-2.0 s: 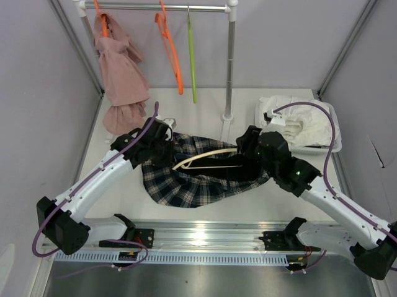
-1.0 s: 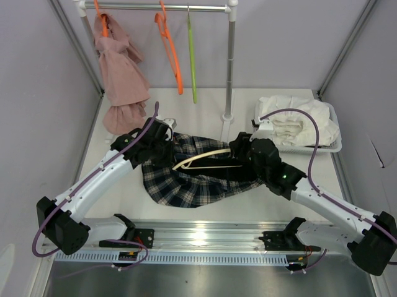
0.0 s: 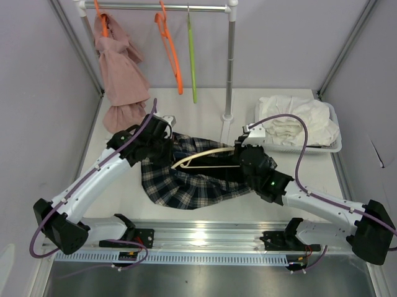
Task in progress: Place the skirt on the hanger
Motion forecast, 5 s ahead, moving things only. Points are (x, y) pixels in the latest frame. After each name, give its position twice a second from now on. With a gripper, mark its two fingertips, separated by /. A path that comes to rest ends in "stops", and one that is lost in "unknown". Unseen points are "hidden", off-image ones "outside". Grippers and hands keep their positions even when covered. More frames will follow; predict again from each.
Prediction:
dark plaid skirt: (200, 171) (201, 172) (202, 173) (200, 171) (197, 169) (192, 168) (183, 173) (184, 171) (177, 174) (175, 175) (173, 176)
cream hanger: (221, 157) (222, 154) (222, 151) (221, 147) (218, 145) (213, 145) (202, 144) (202, 139) (196, 140) (193, 140) (188, 139)
robot's left gripper: (174, 163)/(174, 163) (172, 162)/(172, 162) (174, 158)/(174, 158) (180, 150)/(180, 150) (179, 145)/(179, 145) (176, 143)/(178, 143) (167, 116)/(179, 122) (171, 126)/(181, 137) (181, 137)/(188, 146) (182, 144)/(183, 145) (176, 144)/(177, 145)
robot's right gripper: (238, 140)/(239, 140) (242, 135)/(244, 135) (235, 135)/(237, 135) (230, 131)/(232, 131) (221, 128)/(224, 128) (210, 131)/(212, 131) (200, 126)/(202, 125) (202, 117)/(204, 117) (189, 123)/(191, 122) (187, 122)/(189, 121) (180, 123)/(194, 117)

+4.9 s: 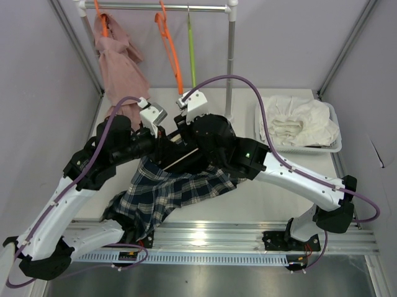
dark plaid skirt: (172, 176) (173, 175) (171, 173) (161, 165) (153, 147) (156, 127) (158, 117) (152, 108) (155, 99) (143, 89) (147, 87)
cream hanger: (188, 139) (184, 139) (174, 138) (155, 128) (145, 104) (145, 80) (145, 73) (143, 61) (134, 47) (131, 43) (133, 38)
pink garment: (122, 75) (122, 75) (122, 75) (122, 75) (121, 75) (121, 75) (119, 75) (117, 75) (116, 76) (112, 76) (112, 75)
robot's left gripper: (176, 144)/(178, 145) (172, 144)/(173, 145) (165, 143)/(167, 144) (145, 138)/(147, 138) (137, 103)/(139, 102) (143, 86)/(145, 86) (137, 82)/(139, 82) (148, 69)/(150, 69) (133, 53)/(135, 53) (129, 50)/(131, 50) (132, 43)/(134, 42)
robot's right gripper: (181, 123)/(192, 117) (180, 124)/(202, 115) (196, 120)/(218, 113) (209, 113)/(232, 107) (212, 114)/(235, 108) (214, 113)/(237, 107) (218, 113)/(241, 107) (220, 111)/(244, 105) (225, 109)/(249, 104) (229, 110)/(253, 104) (232, 111)/(257, 105)

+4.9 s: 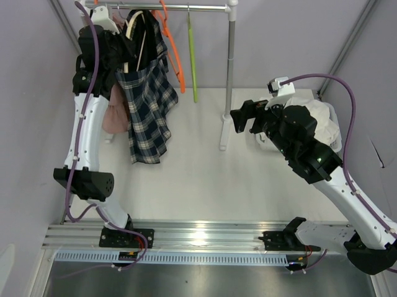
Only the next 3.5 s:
robot's left gripper: (131, 43)/(133, 43) (133, 39)/(135, 39) (133, 40)/(135, 40) (135, 43)/(137, 43) (125, 35)/(139, 33) (117, 31)/(133, 31) (144, 87)/(158, 90) (151, 123)/(163, 126)
robot's right gripper: (232, 111)/(256, 105) (233, 112)/(257, 107) (233, 114)/(257, 108) (233, 114)/(257, 109) (234, 114)/(258, 109) (236, 116)/(261, 112) (257, 122)/(279, 125) (260, 133)/(282, 137)

